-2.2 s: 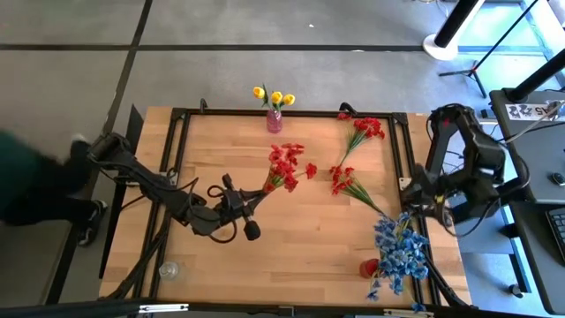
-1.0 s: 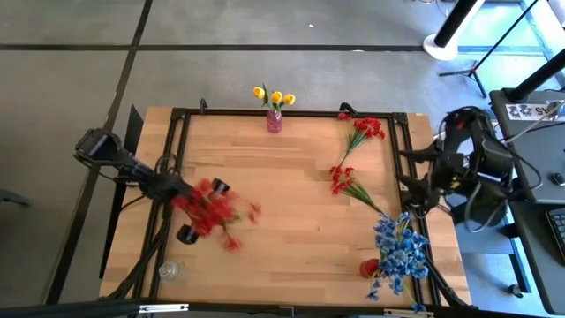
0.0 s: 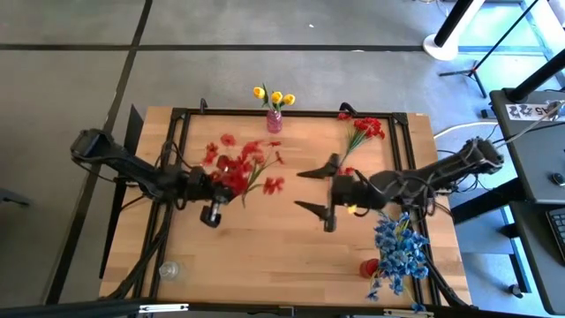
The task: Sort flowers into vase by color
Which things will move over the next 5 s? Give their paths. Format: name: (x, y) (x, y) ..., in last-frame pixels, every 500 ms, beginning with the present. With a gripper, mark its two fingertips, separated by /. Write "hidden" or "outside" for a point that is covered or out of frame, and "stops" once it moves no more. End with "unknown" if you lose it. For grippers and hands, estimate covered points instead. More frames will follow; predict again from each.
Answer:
red flower bunch: (242, 170) (272, 163) (277, 169) (261, 170) (262, 173) (243, 176) (193, 208) (167, 234) (161, 241) (154, 234) (160, 231)
clear glass vase: (170, 270) (170, 270) (170, 270) (170, 270) (170, 270) (170, 270) (170, 270) (170, 270) (171, 268) (179, 262) (180, 260)
robot's left gripper: (246, 189)/(246, 190) (274, 184)/(273, 185) (276, 188)/(276, 190) (289, 187)/(288, 197) (289, 184)/(289, 187) (266, 193)/(266, 194) (181, 243)/(180, 243) (169, 259)/(167, 260) (163, 261)/(162, 262) (166, 254)/(164, 255) (166, 253)/(165, 255)
robot's right gripper: (295, 202)/(298, 176) (275, 197)/(278, 173) (276, 188)/(277, 179) (277, 184)/(277, 183) (277, 186)/(277, 184) (285, 204)/(286, 182) (291, 201)/(295, 178) (291, 194)/(298, 173) (292, 188)/(300, 168) stops

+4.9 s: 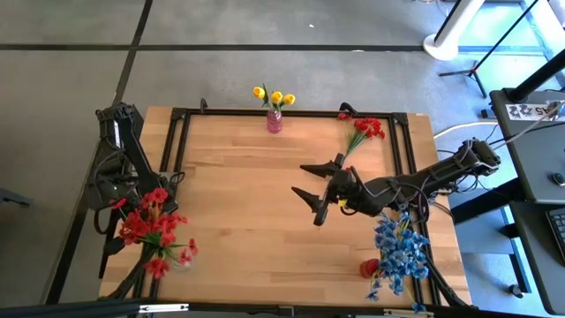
red flower bunch: (156, 231) (174, 231) (187, 224) (177, 218) (170, 222) (163, 226) (163, 224) (166, 227) (168, 228) (170, 226) (185, 219)
clear glass vase: (181, 261) (178, 256) (179, 252) (181, 250) (178, 252) (174, 255) (165, 261) (164, 260) (165, 258) (177, 250) (190, 246)
robot's left gripper: (166, 253)/(164, 255) (179, 251)/(177, 253) (187, 244)/(186, 245) (179, 239)/(178, 240) (179, 238)/(174, 243) (166, 243)/(160, 249) (161, 244)/(157, 249) (164, 245)/(159, 250) (162, 247)/(161, 248) (173, 244)/(172, 244) (194, 231)/(193, 234)

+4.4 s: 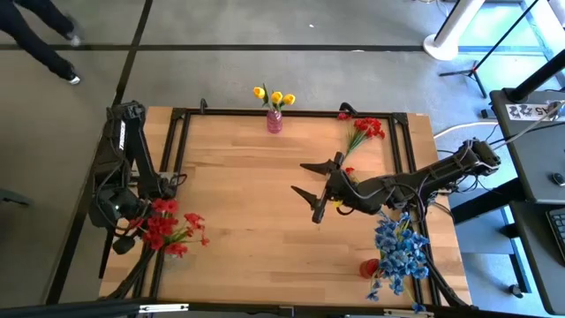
red flower bunch: (167, 227) (182, 220) (196, 213) (206, 212) (212, 215) (212, 215) (213, 216) (214, 219) (215, 222) (216, 230) (216, 236)
red flower bunch: (351, 186) (351, 186) (351, 186) (351, 186) (351, 186) (352, 187) (352, 188) (332, 183) (290, 174) (269, 175) (252, 175)
clear glass vase: (174, 251) (188, 247) (201, 243) (207, 241) stops
robot's left gripper: (170, 244)/(169, 245) (189, 234)/(188, 236) (206, 223)/(201, 231) (185, 221)/(180, 228) (193, 176)/(192, 185) (210, 177)/(212, 184) (219, 178)/(222, 184) (229, 183)/(230, 190) (232, 182)/(233, 192) (245, 181)/(244, 194) (253, 175)/(253, 189)
robot's right gripper: (292, 185)/(301, 165) (292, 185)/(301, 165) (292, 187)/(300, 167) (291, 185)/(299, 165) (303, 157)/(314, 143) (331, 178)/(341, 167) (348, 191)/(358, 181) (333, 182)/(333, 181) (283, 177)/(284, 175) (260, 176)/(260, 175) (248, 175)/(249, 174)

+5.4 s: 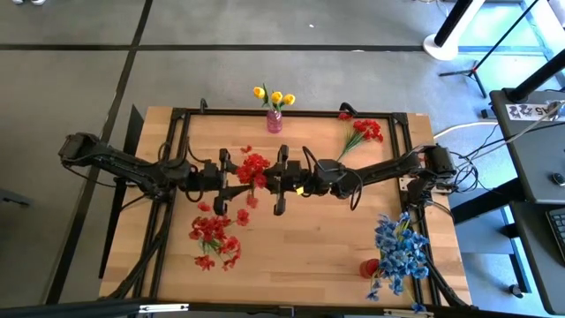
red flower bunch: (252, 175) (250, 176) (250, 176) (257, 173) (219, 178) (182, 183) (163, 189) (174, 199) (184, 209) (196, 216) (194, 214)
robot's left gripper: (253, 173)/(253, 187) (254, 180)/(254, 182) (255, 177)/(254, 186) (264, 182)/(264, 183) (224, 168)/(224, 168) (173, 192)/(173, 192) (177, 206)/(177, 206) (182, 208)/(182, 208) (192, 224)/(191, 224) (205, 227)/(200, 233) (209, 218)/(200, 230)
robot's right gripper: (248, 174)/(249, 173) (247, 176)/(247, 175) (247, 175)/(248, 174) (247, 173)/(251, 162) (273, 199)/(276, 177) (287, 211)/(295, 190) (294, 204)/(304, 185) (293, 198)/(304, 180) (293, 198)/(304, 180) (286, 163)/(298, 150) (328, 136)/(342, 135)

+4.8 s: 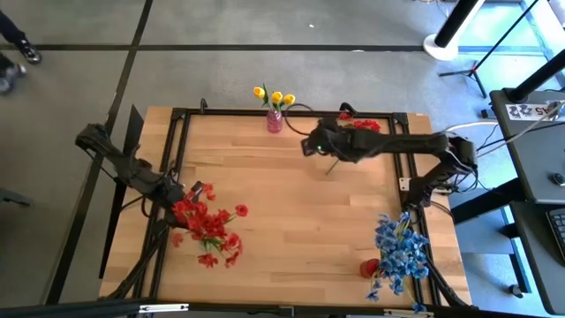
red flower bunch: (358, 136) (358, 136) (356, 135) (345, 127) (308, 140) (284, 169) (274, 182) (260, 173) (239, 158) (183, 170) (173, 193)
robot's left gripper: (208, 223)/(199, 232) (209, 217)/(201, 229) (201, 210)/(194, 223) (179, 217)/(169, 228) (206, 187)/(199, 202) (259, 188)/(258, 206) (282, 194)/(279, 213) (288, 171)/(286, 183) (269, 167)/(269, 167) (201, 182)/(201, 182) (191, 216)/(191, 216)
robot's right gripper: (309, 137)/(323, 132) (341, 138)/(352, 142) (347, 147)/(355, 150) (343, 142)/(344, 142) (311, 148)/(312, 148) (292, 188)/(293, 188) (287, 200)/(287, 200) (276, 184)/(277, 181) (274, 190)/(277, 175) (286, 214)/(292, 188) (295, 206)/(306, 185)

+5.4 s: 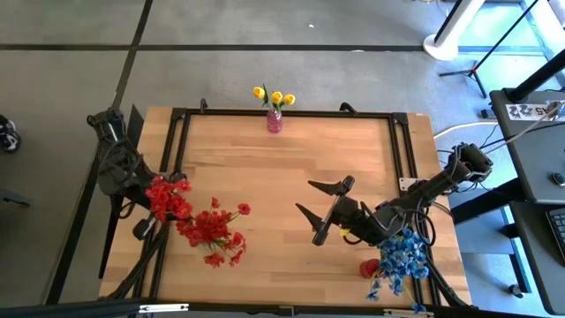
red flower bunch: (220, 233) (222, 226) (223, 219) (220, 211) (214, 202) (208, 200) (197, 206) (189, 210) (193, 210) (193, 228) (192, 246)
red flower bunch: (200, 223) (202, 220) (204, 219) (206, 226) (213, 223) (202, 216) (190, 221) (182, 224) (184, 223) (180, 234) (177, 246)
red flower bunch: (169, 202) (170, 207) (173, 213) (188, 223) (200, 215) (195, 212) (186, 216) (180, 219) (184, 217) (180, 227) (176, 237)
clear glass vase: (211, 241) (215, 238) (218, 235) (216, 235) (212, 233) (206, 232) (200, 238) (195, 243) stops
robot's left gripper: (192, 222)/(192, 222) (200, 220)/(200, 221) (197, 223)/(196, 224) (207, 233)/(206, 233) (214, 229)/(213, 229) (209, 224)/(205, 232) (193, 222)/(188, 231) (184, 227)/(180, 235) (186, 224)/(183, 232) (182, 228)/(181, 230) (176, 231)/(172, 238)

